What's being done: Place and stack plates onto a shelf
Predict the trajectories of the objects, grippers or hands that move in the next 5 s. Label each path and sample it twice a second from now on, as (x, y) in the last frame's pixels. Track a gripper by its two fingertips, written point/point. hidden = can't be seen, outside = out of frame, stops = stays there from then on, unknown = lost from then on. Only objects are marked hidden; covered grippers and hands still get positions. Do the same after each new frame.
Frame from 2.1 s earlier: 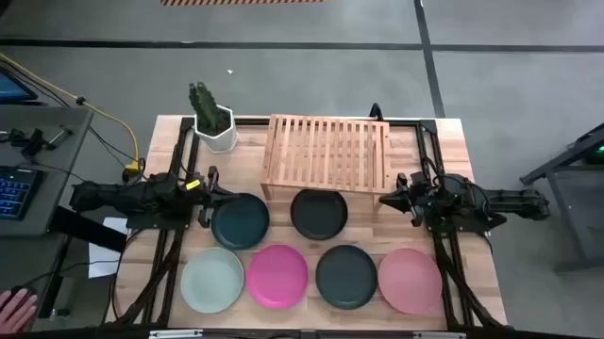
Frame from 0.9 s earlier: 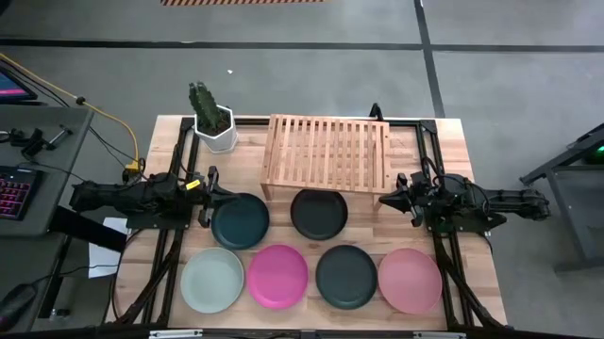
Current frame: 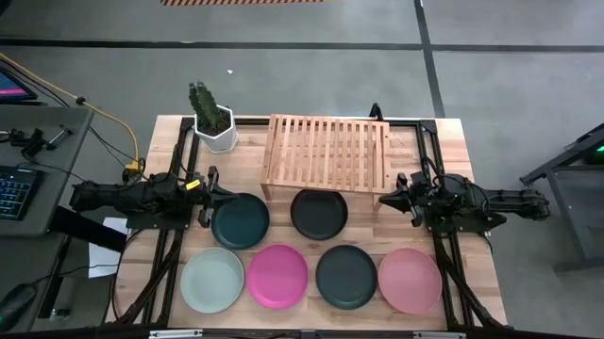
dark gray plate: (346, 277) (346, 277) (346, 277) (346, 277) (346, 277) (346, 277) (346, 277) (347, 276) (345, 269) (332, 259) (319, 249)
robot's right gripper: (380, 200)/(380, 200) (380, 200)/(380, 200) (380, 200)/(380, 200) (418, 160)/(418, 160) (384, 186)/(382, 182) (373, 245)/(380, 237) (362, 258)/(370, 249) (361, 256)/(368, 247) (363, 257)/(365, 253) (361, 255)/(361, 255) (336, 216)/(336, 216)

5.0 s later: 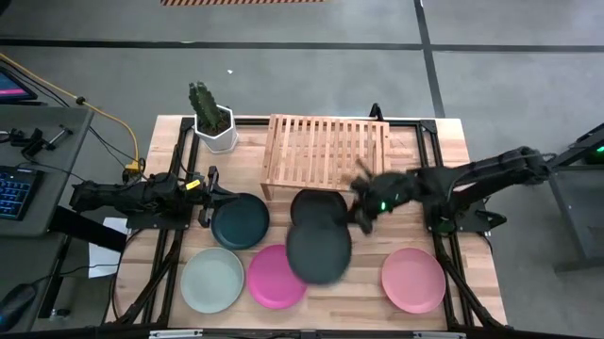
dark gray plate: (319, 249) (351, 172) (361, 157) (365, 157) stops
robot's left gripper: (239, 197)/(239, 197) (239, 197)/(239, 197) (239, 197)/(239, 197) (239, 197)/(239, 197) (239, 197)/(239, 197) (239, 197)/(239, 197) (239, 196)/(239, 196) (219, 156)/(219, 156) (228, 170)/(224, 175) (229, 259)/(226, 267) (241, 255)/(242, 265)
robot's right gripper: (336, 216)/(336, 216) (380, 152)/(380, 152) (391, 143)/(391, 143) (391, 140)/(391, 140) (391, 138)/(396, 135) (395, 137)/(399, 135) (376, 164)/(374, 160) (363, 165)/(363, 160) (355, 167)/(355, 162) stops

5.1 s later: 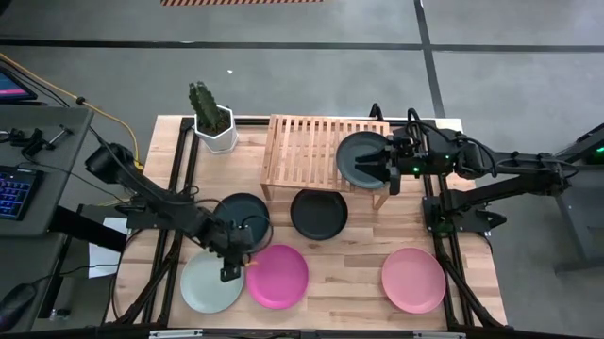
magenta plate: (277, 276) (277, 276) (277, 276) (277, 278) (276, 272) (280, 191) (289, 153) (295, 150) (297, 151) stops
robot's left gripper: (243, 255)/(244, 265) (252, 259)/(256, 267) (250, 260)/(256, 266) (253, 263)/(259, 267) (254, 263)/(254, 263) (261, 185)/(261, 185) (260, 131)/(260, 131) (272, 137)/(272, 137) (274, 132)/(275, 133) (277, 129)/(278, 130) (270, 102)/(272, 104)

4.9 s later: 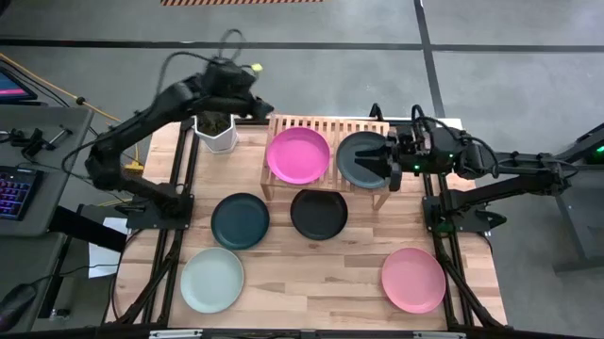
dark teal plate: (240, 221) (240, 221) (240, 221) (240, 221) (240, 221) (240, 221) (240, 221) (240, 220) (248, 215) (256, 193) (286, 146)
robot's left gripper: (270, 108)/(273, 109) (257, 144)/(255, 148) (247, 144)/(246, 148) (265, 171)/(264, 176) (252, 221)/(256, 229) (260, 236)/(265, 243) (258, 233)/(263, 241) (259, 236)/(261, 240) (248, 235)/(248, 236) (258, 201)/(258, 201) (286, 171)/(286, 171)

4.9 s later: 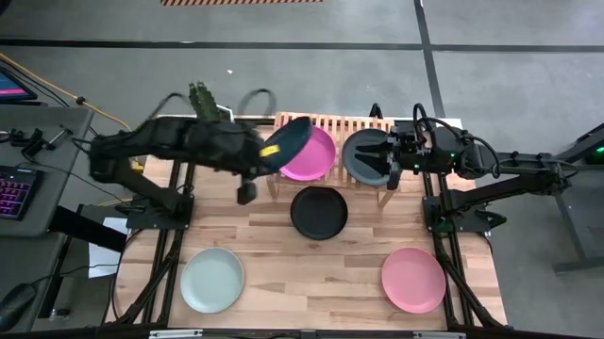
dark teal plate: (283, 146) (296, 146) (306, 147) stops
robot's left gripper: (278, 169)/(278, 169) (300, 172)/(300, 172) (296, 172)/(296, 172) (297, 172)/(297, 176) (292, 166)/(293, 176) (293, 166)/(294, 177) (282, 171)/(282, 181) stops
robot's right gripper: (356, 155)/(356, 149) (356, 155)/(356, 149) (356, 155)/(357, 149) (356, 155)/(357, 149) (356, 154)/(357, 149) (356, 154)/(357, 149) (359, 172)/(357, 169) (373, 254)/(375, 250) (384, 283)/(389, 279) (384, 291)/(391, 288) (381, 290)/(388, 287)

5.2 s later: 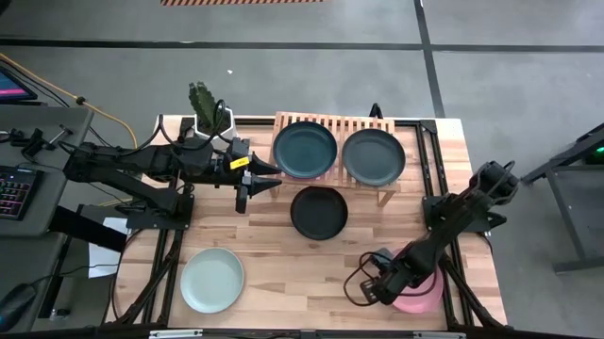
light pink plate: (412, 281) (412, 279) (409, 277) (382, 251) (342, 195) (372, 144) (377, 154) stops
robot's right gripper: (379, 293)/(385, 290) (379, 291)/(386, 289) (385, 288)/(386, 287) (381, 292)/(381, 292) (359, 221)/(359, 221) (369, 170)/(369, 170) (371, 178)/(371, 178) (369, 183)/(369, 183) (368, 186)/(370, 179) (368, 196)/(374, 183) (363, 220)/(370, 209)

